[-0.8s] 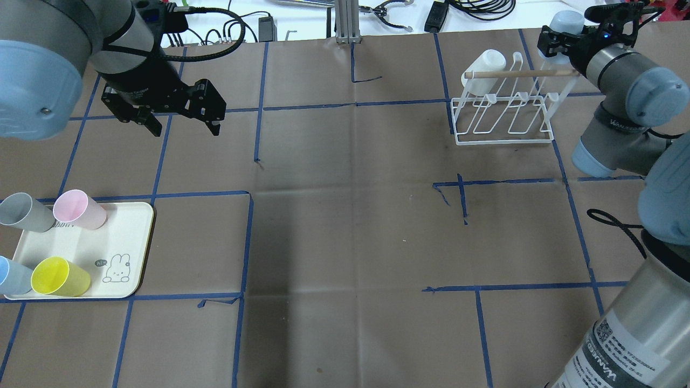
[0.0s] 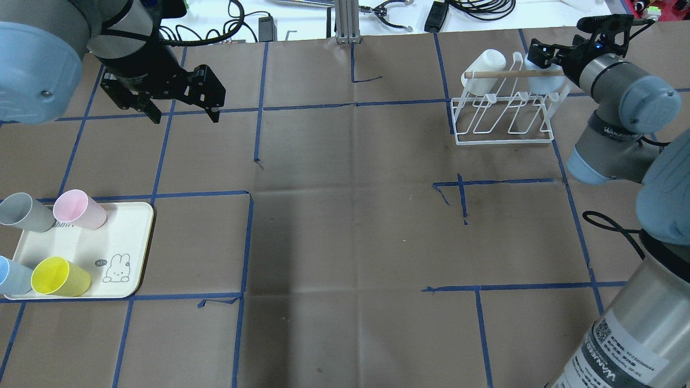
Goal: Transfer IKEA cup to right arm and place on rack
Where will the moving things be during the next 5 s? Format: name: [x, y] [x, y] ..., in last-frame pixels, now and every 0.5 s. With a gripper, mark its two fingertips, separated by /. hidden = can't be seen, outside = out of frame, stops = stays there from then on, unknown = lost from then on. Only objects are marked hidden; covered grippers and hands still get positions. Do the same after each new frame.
robot's right gripper: [535, 42]/[573, 39] [529, 34]/[569, 30] [531, 28]/[572, 28] [545, 31]/[591, 36] [499, 61]/[554, 64] [452, 110]/[511, 105] [450, 124]/[509, 118] [452, 125]/[511, 122] [451, 123]/[510, 120] stops

